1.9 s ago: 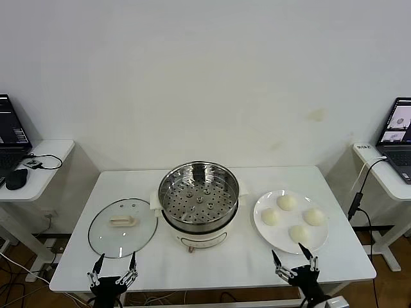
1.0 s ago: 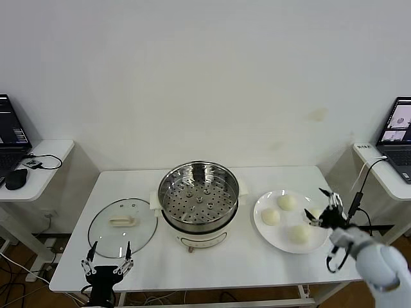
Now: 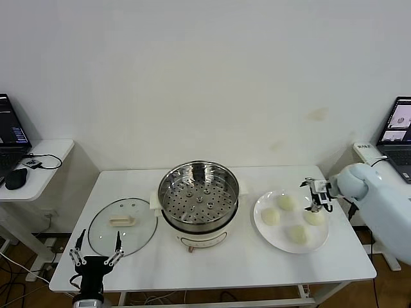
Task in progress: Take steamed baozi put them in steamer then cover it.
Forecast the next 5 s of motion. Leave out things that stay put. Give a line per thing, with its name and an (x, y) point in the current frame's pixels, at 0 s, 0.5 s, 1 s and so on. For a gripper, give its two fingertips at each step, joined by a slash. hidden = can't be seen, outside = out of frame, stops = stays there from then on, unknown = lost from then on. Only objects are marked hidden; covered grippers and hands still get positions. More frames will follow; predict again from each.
white baozi: (287, 202) (287, 202) (287, 202) (285, 192) (282, 182) (275, 167) (236, 155) (209, 170) (199, 179) stops
robot's left gripper: (84, 215)/(118, 217) (79, 214)/(114, 216) (77, 213)/(112, 215) (77, 213)/(112, 215) (79, 211)/(114, 213) (85, 212)/(118, 214) (90, 216)/(121, 215) (93, 219)/(123, 217) (91, 219)/(121, 217) (92, 218)/(122, 216) (94, 215)/(124, 214)
robot's right gripper: (299, 181)/(304, 202) (292, 183)/(298, 204) (286, 184)/(291, 203) (286, 188)/(289, 201) (286, 176)/(289, 190) (264, 145)/(267, 160) (221, 142)/(228, 158) (199, 165)/(210, 177) (192, 170)/(205, 179) (187, 170)/(207, 180) (204, 150)/(221, 169)

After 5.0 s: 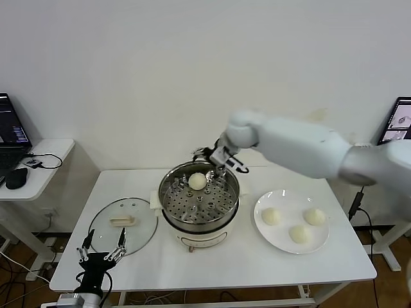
white baozi: (270, 216) (270, 216) (270, 216) (270, 216) (271, 214) (272, 210) (272, 205) (247, 181) (223, 164) (207, 175) (191, 187)
robot's right gripper: (204, 150)/(221, 169) (264, 156)/(274, 179) (283, 181)/(291, 204) (275, 195)/(282, 216) (269, 198)/(276, 218) (269, 201)/(274, 217) (273, 185)/(278, 201) (257, 147)/(261, 165) (207, 158)/(210, 177) (183, 176)/(185, 194) (180, 178)/(180, 199)

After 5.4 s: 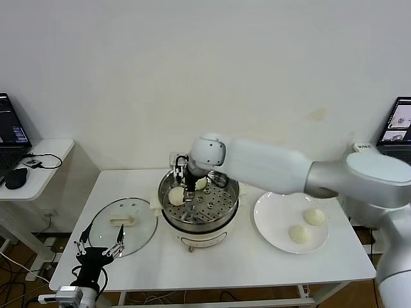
white baozi: (299, 234) (299, 234) (299, 234) (299, 234) (299, 234) (299, 233) (300, 227) (293, 194) (247, 161) (217, 184) (198, 201)
robot's left gripper: (92, 209)/(123, 210) (94, 208)/(125, 210) (96, 210)/(126, 212) (93, 213)/(124, 215) (92, 214)/(123, 216) (92, 214)/(122, 216) (92, 213)/(122, 214) (92, 210)/(123, 212) (90, 210)/(121, 212) (86, 210)/(118, 211) (83, 210)/(115, 210)
robot's right gripper: (186, 170)/(188, 193) (240, 162)/(248, 186) (293, 187)/(303, 212) (310, 213)/(320, 237) (305, 216)/(313, 240) (299, 218)/(305, 238) (300, 216)/(305, 232) (288, 172)/(292, 188) (235, 149)/(241, 166) (198, 176)/(209, 190) (191, 193)/(206, 203)

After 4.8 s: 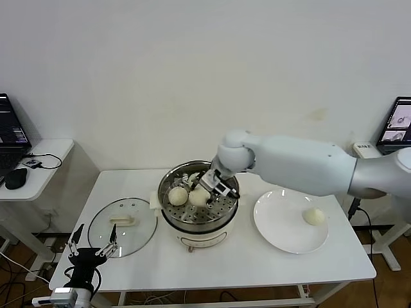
white baozi: (199, 197) (198, 207) (202, 213) stops
white baozi: (314, 216) (314, 216) (314, 216) (314, 216) (314, 216) (314, 216) (314, 216) (314, 216) (313, 215) (313, 210) (294, 185)
robot's right gripper: (192, 188)/(206, 199) (193, 200)/(210, 208) (190, 203)/(214, 213) (199, 173)/(220, 188) (257, 157)/(269, 179) (302, 180)/(309, 203) (313, 191)/(319, 213) (313, 196)/(320, 217) (314, 199)/(319, 214) (313, 197)/(317, 210) (296, 169)/(300, 183)

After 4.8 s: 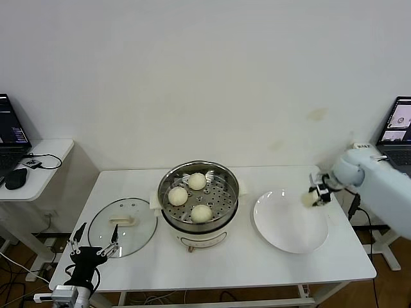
white baozi: (310, 199) (270, 165) (247, 177) (224, 189) (216, 197) stops
robot's left gripper: (86, 208)/(118, 210) (88, 206)/(120, 208) (88, 206)/(120, 208) (90, 206)/(121, 208) (89, 206)/(121, 208) (88, 205)/(120, 207) (88, 205)/(119, 207) (86, 206)/(117, 210) (100, 202)/(119, 217) (114, 194)/(122, 211) (117, 190)/(121, 206)
robot's right gripper: (309, 183)/(313, 196) (267, 151)/(269, 165) (222, 159)/(224, 173) (216, 178)/(217, 191) (217, 179)/(218, 197) (223, 163)/(222, 186) (239, 150)/(228, 172) (274, 152)/(251, 167) (335, 185)/(305, 191) (362, 206)/(329, 208) (369, 215)/(335, 215)

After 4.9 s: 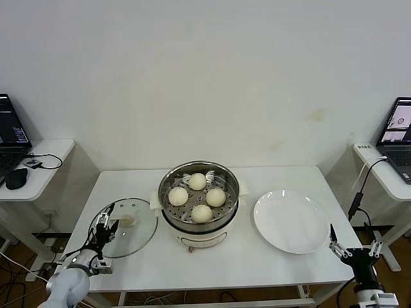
glass lid with cream handle: (123, 228) (123, 228) (122, 227) (116, 225) (103, 216) (105, 205) (134, 194) (166, 185) (187, 188) (198, 191) (200, 192)
robot's left gripper: (116, 191)/(121, 207) (118, 187)/(122, 203) (120, 188)/(122, 197) (118, 192)/(118, 193) (101, 182)/(102, 183) (97, 163)/(98, 165) (132, 157)/(133, 158) (162, 147)/(163, 149) (186, 149)/(186, 151) (196, 153)/(197, 155) (199, 155)/(199, 157)
robot's right gripper: (368, 214)/(335, 214) (368, 219)/(335, 220) (366, 222)/(333, 223) (362, 223)/(329, 223) (355, 219)/(324, 222) (348, 219)/(316, 222) (334, 223)/(304, 226) (330, 228)/(301, 230) (327, 228)/(299, 231) (324, 231)/(296, 234) (323, 232)/(294, 235)

